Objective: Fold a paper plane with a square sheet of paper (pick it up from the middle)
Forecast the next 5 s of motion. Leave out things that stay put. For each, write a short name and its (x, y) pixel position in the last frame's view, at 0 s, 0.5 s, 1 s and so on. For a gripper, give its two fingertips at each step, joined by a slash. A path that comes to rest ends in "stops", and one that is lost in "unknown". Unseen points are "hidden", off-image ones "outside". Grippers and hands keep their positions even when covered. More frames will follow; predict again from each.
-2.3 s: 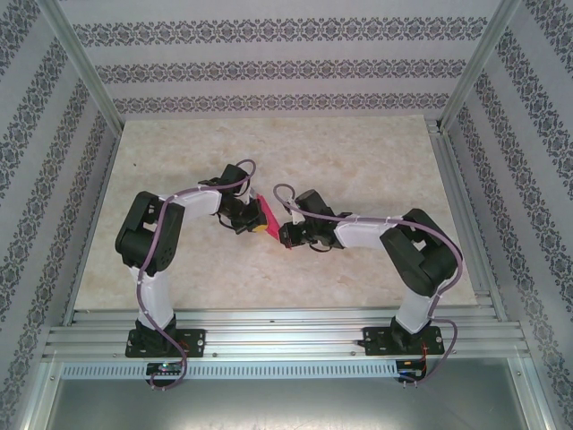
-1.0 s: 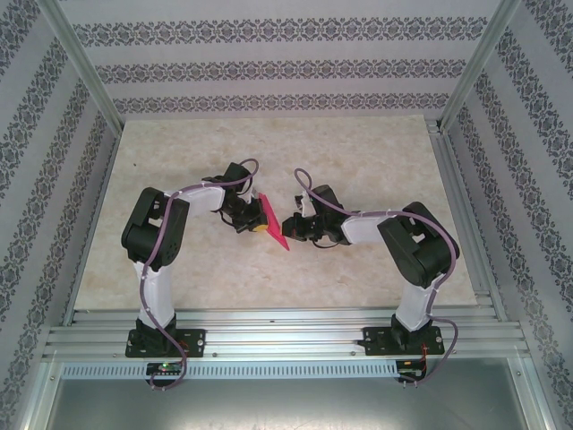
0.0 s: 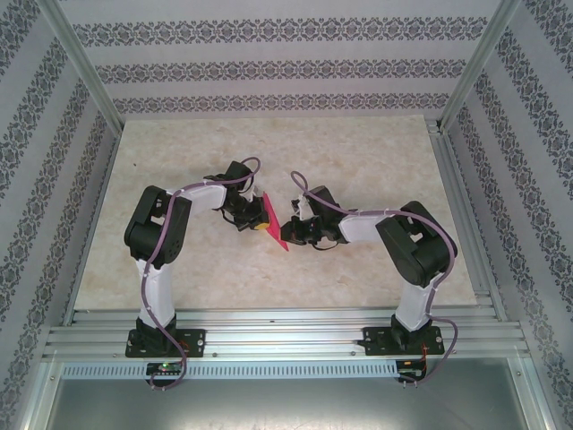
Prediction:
robot's left gripper: (267, 227)/(268, 226) (268, 227)/(268, 226) (267, 227)/(268, 226) (267, 227)/(267, 227) (263, 232)/(264, 232) (260, 224)/(267, 219) (281, 212)/(283, 211) (281, 221)/(284, 219) (279, 223)/(284, 220) (277, 213)/(285, 209) (272, 200)/(280, 196)

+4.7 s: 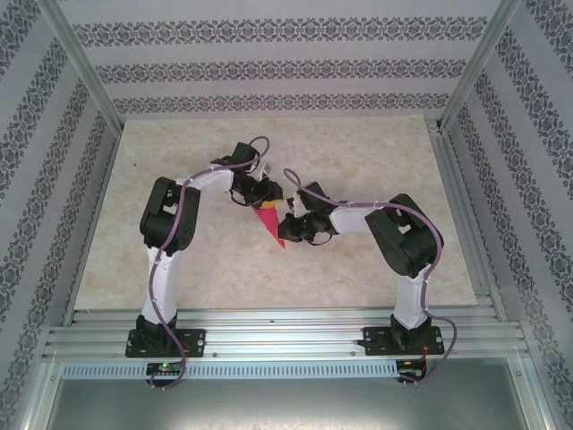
red paper plane: (268, 213) (268, 213) (269, 214) (269, 214) (269, 214) (271, 214) (278, 213) (308, 200) (326, 192) (338, 188) (338, 188)
robot's left gripper: (274, 205)/(282, 201) (271, 196)/(279, 192) (254, 177)/(265, 172) (207, 193)/(218, 184) (201, 198)/(210, 188) (203, 197)/(212, 187) (203, 197)/(212, 187) (209, 197)/(218, 187) (230, 201)/(240, 192) (230, 201)/(240, 192) (196, 181)/(214, 174)
robot's right gripper: (277, 238)/(277, 238) (277, 238)/(277, 238) (282, 231)/(286, 232) (258, 216)/(266, 214) (262, 229)/(270, 223) (271, 233)/(279, 227) (277, 231)/(281, 228) (308, 213)/(308, 213) (335, 202)/(337, 202) (331, 203)/(340, 204) (368, 173)/(402, 176)

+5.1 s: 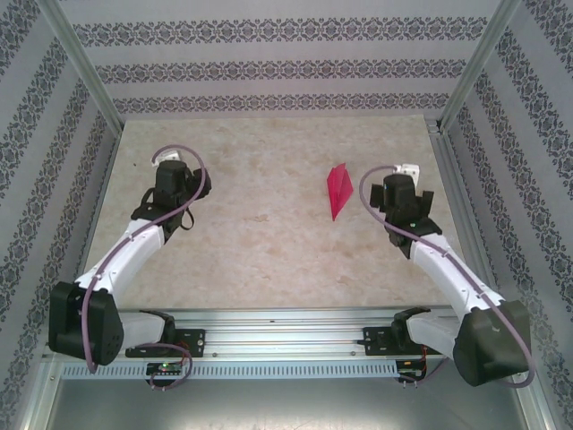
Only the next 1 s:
robot's left gripper: (178, 184)/(202, 176) (171, 206)/(198, 206) (166, 199)/(197, 199)

